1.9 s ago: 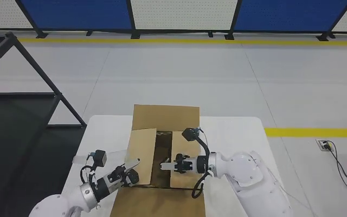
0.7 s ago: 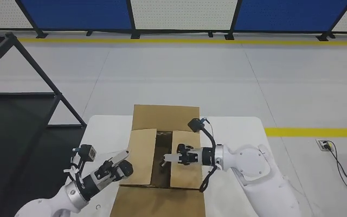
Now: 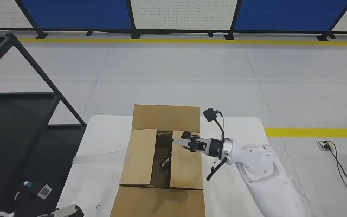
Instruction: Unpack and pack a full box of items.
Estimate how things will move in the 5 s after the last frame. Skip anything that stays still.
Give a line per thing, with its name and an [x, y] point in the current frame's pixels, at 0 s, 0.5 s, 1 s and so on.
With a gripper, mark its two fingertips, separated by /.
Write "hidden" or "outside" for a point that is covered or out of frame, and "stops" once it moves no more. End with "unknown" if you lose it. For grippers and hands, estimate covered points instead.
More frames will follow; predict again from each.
cardboard box: [161, 163] [162, 159] [162, 156] [163, 153] [162, 154] [162, 162] stops
robot's left gripper: [82, 215]/[75, 207] [109, 211]/[109, 201] [116, 204]/[110, 190] [118, 184]/[99, 163] [119, 174]/[99, 151] [119, 168]/[102, 146] [119, 164]/[102, 142] [119, 159]/[102, 136] [122, 156]/[108, 133] stops
robot's right gripper: [173, 140]/[183, 138] [180, 131]/[187, 132] [200, 107]/[205, 118] [197, 105]/[205, 118] [195, 104]/[197, 116] [196, 111]/[192, 119] [195, 130]/[192, 133] [190, 134]/[192, 144] [188, 134]/[190, 150] [190, 129]/[190, 147] [187, 134]/[189, 153]

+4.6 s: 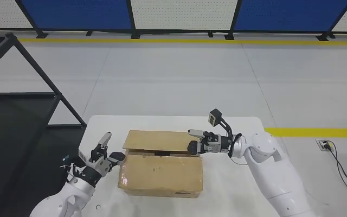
robot's left gripper: [121, 155]/[108, 132] [121, 153]/[107, 130] [78, 147]/[41, 130] [87, 171]/[64, 151] [102, 173]/[92, 151] [105, 170]/[93, 148] [103, 169]/[92, 148] [103, 170]/[92, 148] [104, 169]/[93, 148] [107, 168]/[96, 146] [109, 159]/[96, 138]
robot's right gripper: [189, 131]/[189, 149] [187, 135]/[189, 154] [178, 139]/[182, 156] [169, 136]/[174, 152] [167, 136]/[173, 152] [175, 129]/[175, 144] [178, 137]/[183, 154] [185, 141]/[190, 157] [189, 141]/[194, 157] stops

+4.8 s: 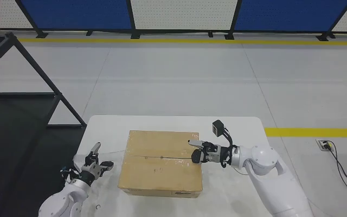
clear tape strip: [100, 158] [102, 152] [104, 146] [109, 151] [114, 156] [114, 153] [111, 149] [109, 144] [107, 141] [105, 138] [106, 136]
robot's left gripper: [110, 164]/[98, 142] [101, 149]/[82, 130] [95, 139]/[70, 124] [100, 146]/[80, 129] [113, 161]/[100, 140] [119, 155]/[105, 134] [108, 142]/[88, 124] [101, 134]/[74, 119] [91, 131]/[58, 119] [87, 125]/[47, 116] [90, 122]/[49, 113]

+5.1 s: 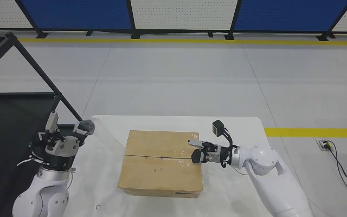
clear tape strip: [106, 135] [111, 131] [123, 132] [132, 134] [142, 136] [150, 139] [154, 141] [156, 143] [159, 146] [162, 151] [161, 154]
robot's left gripper: [91, 122]/[51, 113] [104, 121]/[65, 112] [124, 123]/[94, 114] [145, 127]/[122, 118] [157, 131]/[140, 121] [169, 133]/[158, 122] [173, 132]/[165, 120] [174, 132]/[167, 119] [178, 136]/[172, 123] [183, 145]/[181, 131] [184, 148]/[184, 133]
robot's right gripper: [189, 141]/[194, 158] [189, 141]/[194, 158] [189, 141]/[194, 158] [189, 141]/[194, 158] [189, 141]/[194, 158] [189, 141]/[194, 158] [189, 141]/[194, 158] [192, 140]/[195, 156] [196, 141]/[198, 157] [198, 144]/[199, 157] [197, 145]/[199, 159]

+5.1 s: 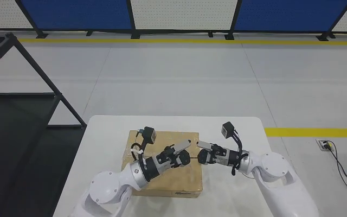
robot's left gripper: [187, 154]/[189, 140] [195, 160]/[197, 150] [157, 130]/[139, 122] [84, 127]/[55, 116] [89, 141]/[71, 127] [114, 155]/[110, 134] [122, 151]/[117, 130] [130, 150]/[130, 131] [130, 150]/[129, 131] [131, 151]/[130, 131] [133, 151]/[131, 131]
robot's right gripper: [197, 143]/[199, 157] [193, 144]/[195, 158] [193, 144]/[196, 159] [192, 144]/[196, 158] [191, 143]/[195, 157] [191, 145]/[195, 159] [190, 146]/[194, 160] [189, 146]/[194, 161] [192, 157]/[198, 161] [186, 178]/[199, 168] [180, 191]/[204, 164]

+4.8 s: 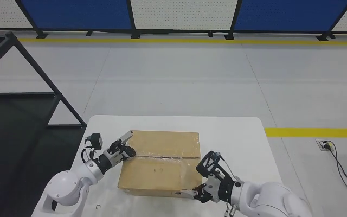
robot's right gripper: [180, 194]/[203, 166] [178, 203]/[200, 167] [176, 191]/[203, 162] [181, 181]/[211, 157] [179, 181]/[207, 158] [183, 179]/[192, 170] [181, 188]/[197, 169] [193, 171]/[193, 170] [197, 160]/[197, 160] [192, 163]/[212, 152] [188, 163]/[219, 145]

